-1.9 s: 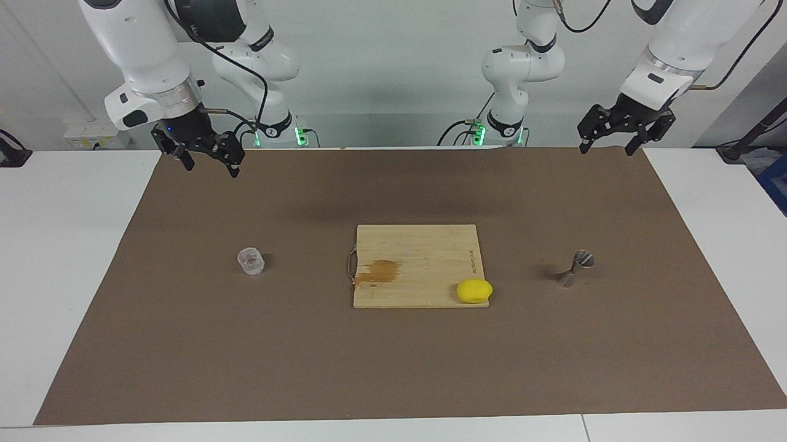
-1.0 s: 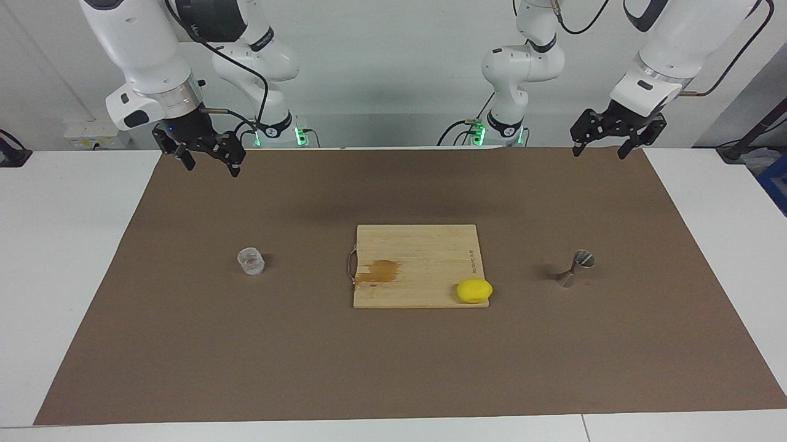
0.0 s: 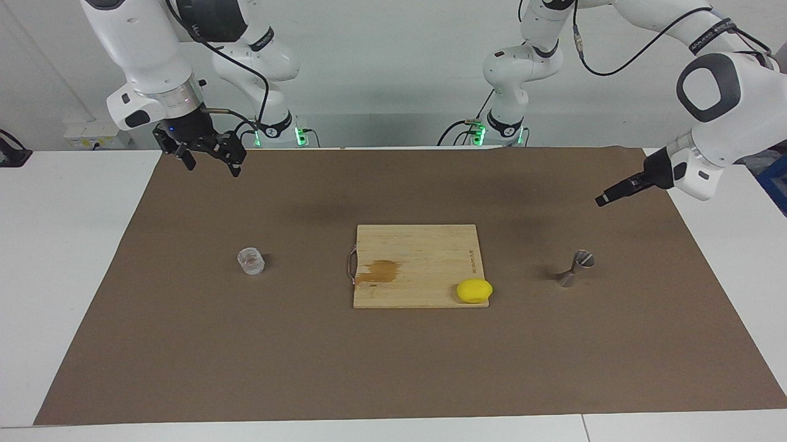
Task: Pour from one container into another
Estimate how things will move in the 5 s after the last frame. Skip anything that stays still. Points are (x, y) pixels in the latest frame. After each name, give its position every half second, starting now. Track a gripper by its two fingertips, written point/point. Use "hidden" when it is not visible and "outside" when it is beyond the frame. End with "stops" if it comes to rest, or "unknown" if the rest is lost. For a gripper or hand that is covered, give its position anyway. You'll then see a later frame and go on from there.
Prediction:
metal jigger: (574, 268) (574, 268) (574, 268) (574, 268) (574, 268) (574, 268) (574, 268) (571, 267) (555, 262) (510, 245) (441, 252)
robot's left gripper: (603, 202)/(626, 192) (627, 241)/(617, 213) (623, 253)/(602, 224) (615, 262)/(590, 234) (607, 268)/(580, 240) (597, 270)/(572, 243) (594, 271)/(570, 246) (587, 269)/(572, 253) (575, 264)/(562, 247) (521, 246)/(511, 228) (449, 252)/(437, 235)
robot's right gripper: (194, 167)/(236, 173) (193, 167)/(235, 173) (193, 167)/(235, 173) (193, 167)/(235, 173) (193, 167)/(235, 173) (195, 167)/(236, 173) (194, 167)/(235, 173) (187, 167)/(228, 174) (189, 166)/(225, 177) (198, 173)/(224, 194) (198, 191)/(215, 215)

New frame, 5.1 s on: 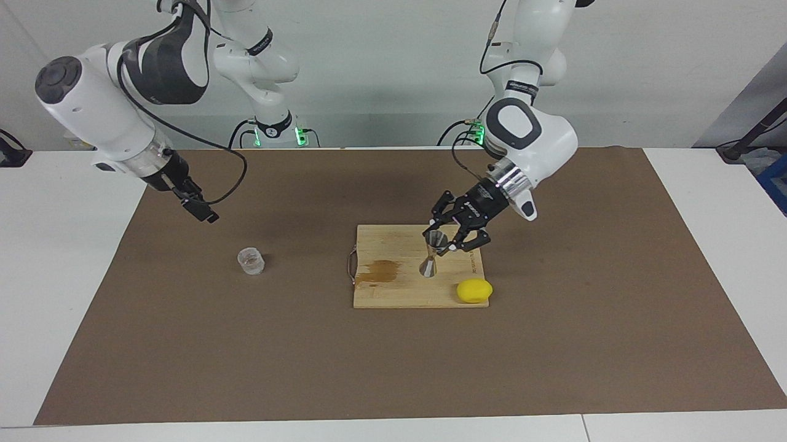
metal jigger: (432, 253) (390, 252) (384, 256) stops
small clear cup: (251, 260) (251, 260) (251, 260) (251, 260) (251, 260) (251, 260) (251, 260) (251, 260) (251, 260) (252, 261) (272, 259)
robot's left gripper: (439, 251)/(426, 235) (392, 250)/(381, 235) (383, 255)/(372, 240) (383, 258)/(373, 243) (387, 259)/(369, 232) (383, 241)/(372, 211) (417, 233)/(421, 206) (474, 241)/(489, 218) (545, 244)/(571, 229) (586, 219)/(622, 214) (590, 173)/(631, 171)
robot's right gripper: (198, 194)/(214, 219) (207, 221)/(212, 248) (217, 232)/(209, 261) (229, 241)/(211, 270) (246, 245)/(226, 272) (260, 247)/(240, 272) (260, 249)/(239, 273) (263, 251)/(240, 275) (263, 260)/(250, 274) (262, 261)/(249, 275) (281, 258)/(269, 273)

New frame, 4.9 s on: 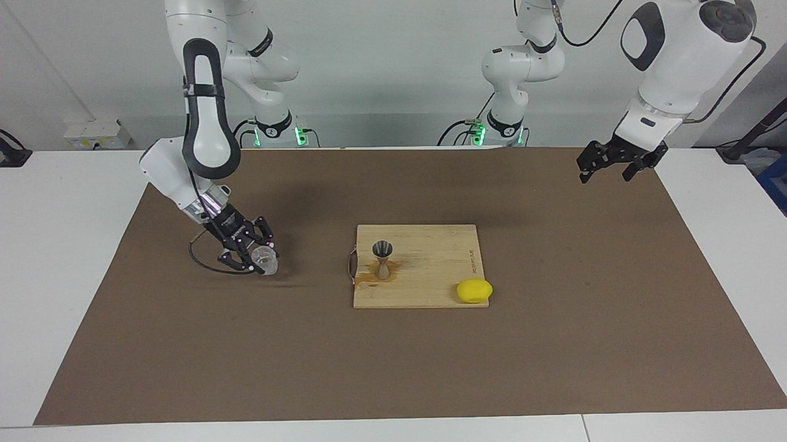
small clear cup: (264, 260) (291, 255) (323, 247) (346, 245) (357, 247) stops
robot's left gripper: (586, 179)/(627, 177) (590, 172)/(632, 170) (593, 163)/(634, 162) stops
robot's right gripper: (276, 259)/(264, 273) (300, 254)/(290, 270) (328, 246)/(323, 263) (350, 243)/(347, 260) (359, 245)/(359, 263) (357, 248)/(358, 265) (359, 249)/(361, 266) (361, 248)/(364, 264) stops

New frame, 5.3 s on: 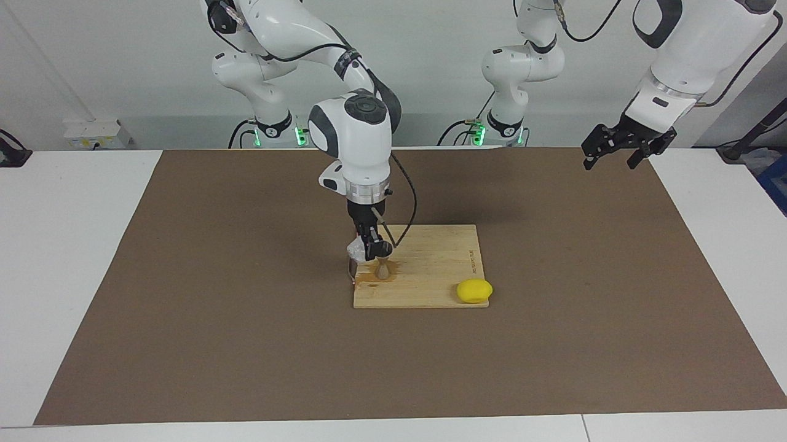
small clear cup: (360, 249) (363, 248) (363, 248) (363, 248) (362, 247) (360, 249) (358, 250) (358, 250) (359, 249) (336, 257) (302, 262)
robot's right gripper: (363, 244)/(369, 259) (365, 243)/(372, 258) (365, 243)/(372, 258) (365, 243)/(372, 258) (365, 242)/(371, 257) (363, 243)/(370, 258) (363, 243)/(368, 259) (363, 243)/(366, 260) (363, 244)/(365, 261) (343, 254)/(343, 272) (306, 259)/(303, 278)

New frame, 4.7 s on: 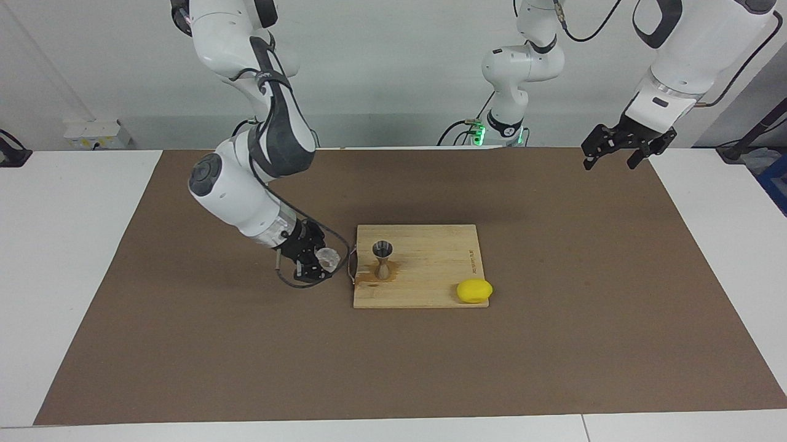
small clear cup: (327, 260) (290, 263) (269, 260) (256, 258) (243, 258) (234, 258) stops
robot's right gripper: (329, 258)/(328, 277) (297, 259)/(293, 277) (277, 256)/(272, 273) (265, 254)/(261, 270) (251, 254)/(246, 270) (235, 247)/(225, 273) (210, 235)/(201, 263) (228, 219)/(234, 243) (248, 216)/(273, 231) (224, 188)/(257, 199) (187, 158)/(226, 170)

